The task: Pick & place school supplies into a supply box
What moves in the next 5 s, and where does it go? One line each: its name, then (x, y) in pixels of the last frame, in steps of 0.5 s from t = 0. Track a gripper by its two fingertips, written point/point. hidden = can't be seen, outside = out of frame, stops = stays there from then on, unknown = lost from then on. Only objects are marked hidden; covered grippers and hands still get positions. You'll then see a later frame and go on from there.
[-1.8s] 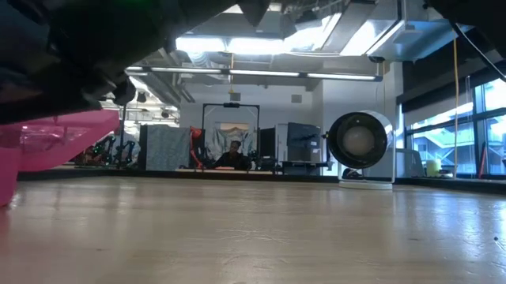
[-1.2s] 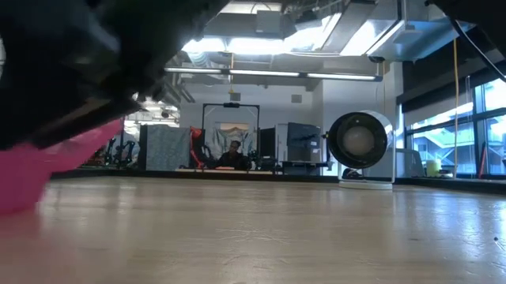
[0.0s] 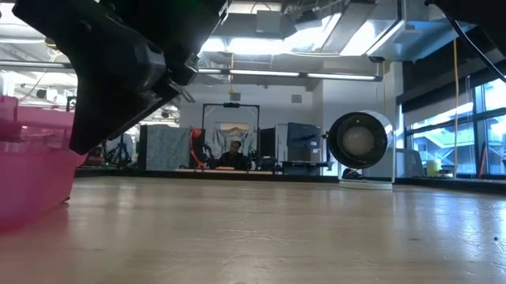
pink plastic supply box: (12, 163) (24, 165) (70, 173) (123, 180) (152, 185) (182, 191) (197, 193) (201, 193) (206, 193) (211, 194) (216, 194)
robot's left gripper: outside outside outside outside (32, 187)/(28, 184) (37, 207)/(33, 205) (41, 207)/(36, 204) (40, 207)/(35, 204) (41, 205)/(38, 200) (36, 146)/(27, 140) (49, 101)/(35, 91)
robot's right gripper: (80, 134)/(108, 125) (132, 142)/(149, 127) (171, 172)/(179, 158) (292, 186)/(280, 168) (334, 172)/(314, 150) (353, 148)/(330, 130) (373, 78)/(356, 75) (413, 61)/(413, 61) (425, 60)/(422, 64) (427, 82)/(424, 86) (412, 77)/(409, 81)

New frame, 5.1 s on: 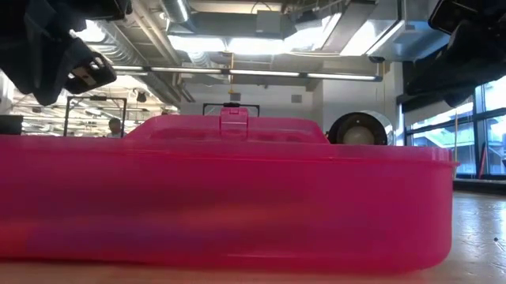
yellow pencil: hidden hidden hidden hidden hidden hidden hidden hidden hidden (8, 4) (64, 17)
robot's left gripper: (49, 103)/(34, 93) (63, 104)/(49, 96) (75, 111)/(37, 88) (53, 143)/(25, 143) (75, 148)/(50, 148) (58, 193)/(29, 198) (33, 202)/(27, 203) outside outside outside outside
robot's right gripper: (409, 77)/(407, 81) (409, 77)/(407, 81) (409, 77)/(407, 81) (407, 78)/(406, 82) (406, 81)/(404, 85) (408, 110)/(407, 113) stops

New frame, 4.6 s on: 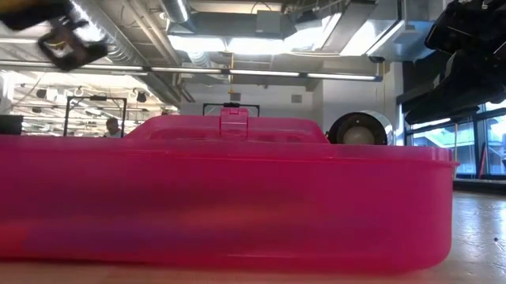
yellow pencil: (8, 4) (77, 21) (180, 76) hidden hidden hidden hidden hidden hidden hidden hidden
robot's left gripper: outside outside (200, 77)/(198, 76) (191, 133)/(185, 131) (199, 67)/(189, 58) outside outside outside outside outside outside
robot's right gripper: (408, 108)/(406, 111) (408, 108)/(406, 111) (408, 108)/(406, 111) (408, 109)/(406, 111) (404, 99)/(402, 102) (391, 74)/(387, 84) (397, 133)/(391, 141) (392, 135)/(386, 144) (389, 127)/(384, 139) (370, 119)/(369, 132) (364, 144)/(360, 144)

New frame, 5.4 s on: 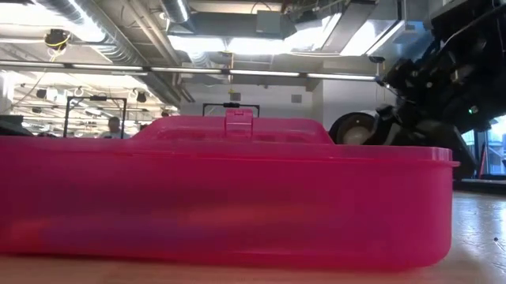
pink plastic supply box: (221, 194) (220, 190) (219, 185) (229, 176) (243, 166) (257, 156) (265, 150) (262, 150) (261, 150) (264, 159) (268, 170)
robot's right gripper: (349, 166)/(345, 158) (316, 155)/(315, 145) (300, 147)/(295, 131) (292, 117)/(285, 98) (300, 60)/(290, 28) (316, 9)/outside outside outside outside/(237, 17) (289, 76)/(258, 109) (360, 168)/(296, 160)

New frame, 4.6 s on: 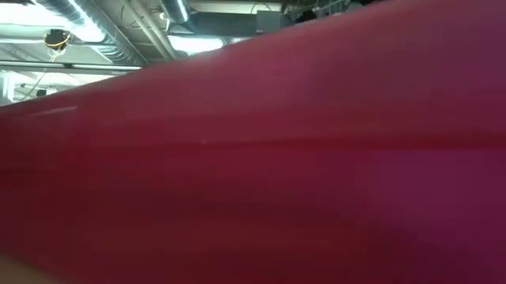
pink plastic supply box: (265, 162) (269, 172) (265, 181) (265, 181) (265, 181) (259, 180) (252, 178) (245, 176) (246, 179) stops
robot's left gripper: outside outside outside outside (70, 197)/(61, 195) (69, 197)/(58, 193) (54, 182)/(41, 175) (50, 186)/(38, 179) (17, 191)/(3, 183) outside outside
robot's right gripper: (304, 100)/(269, 124) (391, 183)/(310, 172) (378, 86)/(306, 96) outside outside outside/(503, 231) (438, 221)/(405, 207) (426, 221)/(396, 206) (443, 223)/(410, 207) outside/(468, 119) outside/(454, 52)

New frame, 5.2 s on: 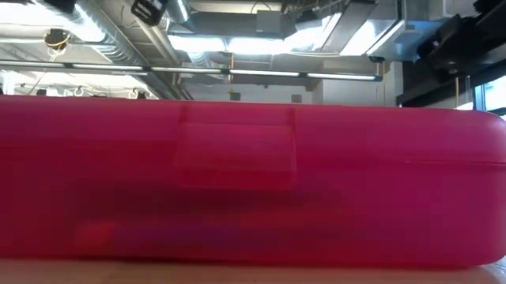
robot's left gripper: outside (126, 17)/(120, 11) (136, 56)/(132, 52) (133, 52)/(129, 48) (134, 53)/(130, 49) (133, 62)/(129, 58) (132, 62)/(129, 58) (134, 70)/(132, 66) (137, 73)/(135, 69) stops
robot's right gripper: (480, 14)/(432, 48) (467, 35)/(434, 59) (435, 45)/(417, 60) (429, 61)/(413, 72) (410, 68)/(398, 76) (405, 84)/(396, 88) stops

